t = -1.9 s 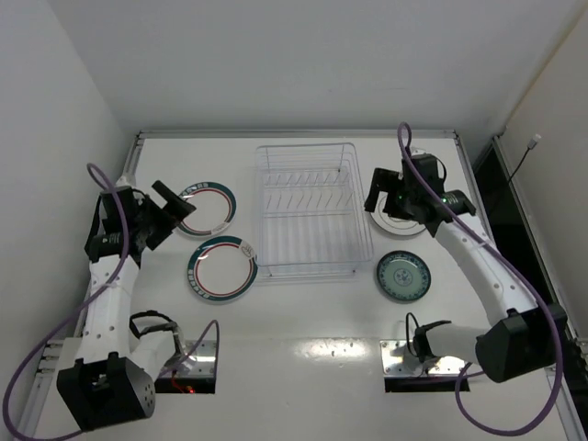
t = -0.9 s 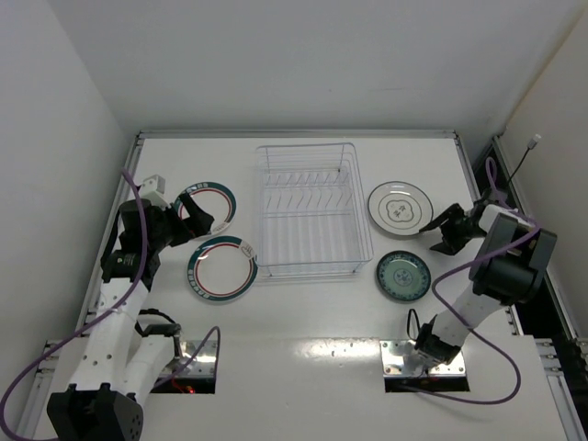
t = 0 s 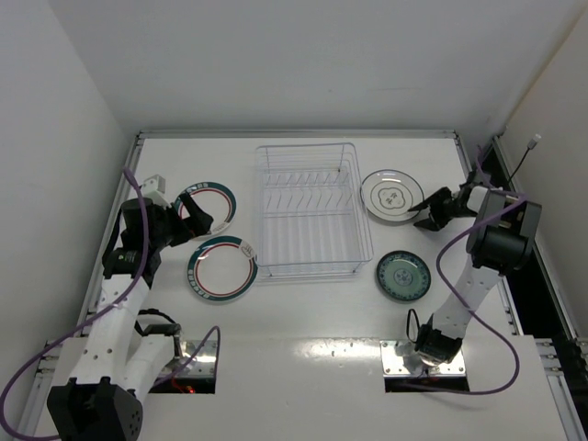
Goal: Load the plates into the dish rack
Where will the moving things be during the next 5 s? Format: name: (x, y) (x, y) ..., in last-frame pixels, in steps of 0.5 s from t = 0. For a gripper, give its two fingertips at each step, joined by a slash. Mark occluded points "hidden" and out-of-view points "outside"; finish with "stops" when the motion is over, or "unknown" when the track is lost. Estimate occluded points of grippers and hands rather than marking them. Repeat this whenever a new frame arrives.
white plate with thin dark rim: (391, 196) (395, 183) (415, 143) (362, 167) (351, 168) (344, 172) (344, 177) stops
small blue-green patterned plate: (403, 276) (403, 276) (403, 276) (403, 276) (403, 276) (403, 276) (403, 276) (403, 276) (403, 276) (406, 268) (421, 238)
robot's right gripper: (410, 212)/(414, 221) (412, 208)/(412, 209) (433, 151)/(433, 151) (385, 171)/(385, 171) (365, 169)/(365, 169) (357, 173)/(364, 173) (416, 197)/(438, 207) (415, 261)/(425, 283) (420, 269)/(432, 291) (406, 287)/(409, 294) (422, 267)/(422, 267)

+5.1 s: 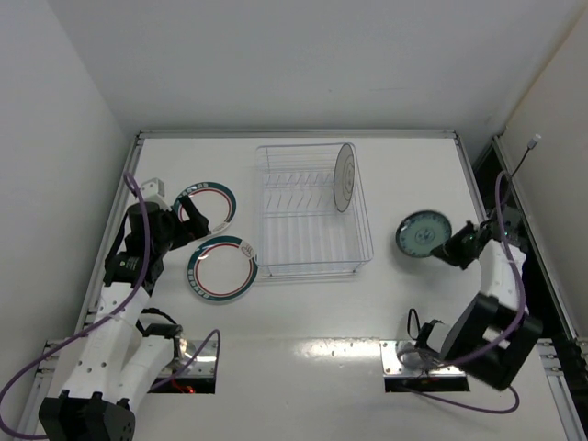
small blue-green patterned plate: (424, 233) (405, 164) (343, 140) hidden (325, 182) (330, 185) stops
white plate with green and red rim: (222, 268) (222, 268) (222, 268) (222, 268) (222, 268) (222, 268) (222, 268) (222, 268) (225, 265) (225, 248) (220, 216)
robot's left gripper: (177, 230)/(206, 219) (178, 231)/(208, 220) (178, 232)/(208, 220) (180, 232)/(209, 221) (181, 233)/(210, 222) (179, 233)/(209, 222) (184, 274)/(199, 248) (194, 299)/(204, 269) (207, 291)/(211, 276) (210, 277)/(210, 277) (196, 237)/(196, 237)
robot's right gripper: (432, 252)/(432, 252) (427, 176)/(427, 176) (357, 152)/(358, 152) (352, 165)/(352, 165) (337, 197)/(337, 197) (331, 182)/(346, 183) (348, 217)/(366, 217) (356, 222)/(376, 222) (357, 222)/(379, 222) (360, 222)/(382, 222) (334, 231)/(357, 230)

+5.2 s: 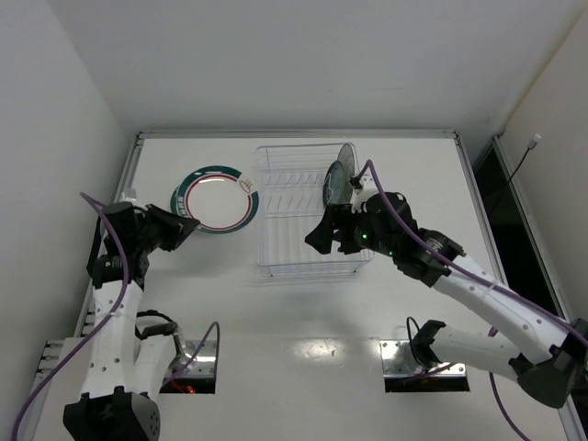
white plate with green and red rim: (218, 199) (247, 199) (286, 180) (327, 141) hidden hidden hidden (327, 176) stops
robot's left gripper: (198, 221)/(198, 221) (224, 214)/(224, 214) (233, 231)/(242, 219) (166, 223)/(196, 207) (152, 237)/(183, 220) (153, 237)/(184, 220) (153, 237)/(184, 220) (153, 237)/(184, 220) (155, 237)/(186, 220) (166, 251)/(190, 230) (195, 257)/(203, 233)
robot's right gripper: (307, 239)/(329, 236) (275, 213)/(288, 218) (292, 199)/(293, 199) (348, 151)/(350, 151) (343, 169)/(345, 169) (350, 157)/(351, 157) (346, 161)/(348, 161) (333, 182)/(335, 182) (324, 179)/(340, 178) (335, 168)/(357, 167) (356, 235)/(373, 232)

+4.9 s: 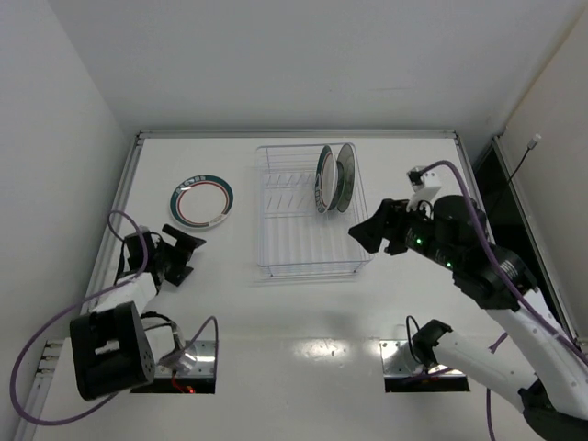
white plate with green and red rim: (201, 201) (201, 201) (202, 201) (202, 200) (209, 182) (253, 173) (304, 201) (325, 196) (329, 168) (321, 166) (313, 170)
robot's left gripper: (193, 265)/(204, 240) (205, 237)/(205, 216) (204, 230)/(203, 219) (202, 222)/(202, 222) (193, 203)/(193, 203) (251, 213)/(251, 213) (292, 243)/(292, 243) (260, 214)/(284, 207) (185, 229)/(219, 220) (177, 232)/(211, 224) (177, 232)/(211, 224)
robot's right gripper: (351, 230)/(368, 228) (366, 250)/(384, 248) (370, 253)/(386, 252) (372, 255)/(389, 255) (363, 257)/(384, 257) (324, 244)/(339, 235) (324, 223)/(332, 219) (339, 189)/(340, 189) (338, 154)/(339, 154) (329, 159)/(331, 159) (318, 170)/(320, 169)

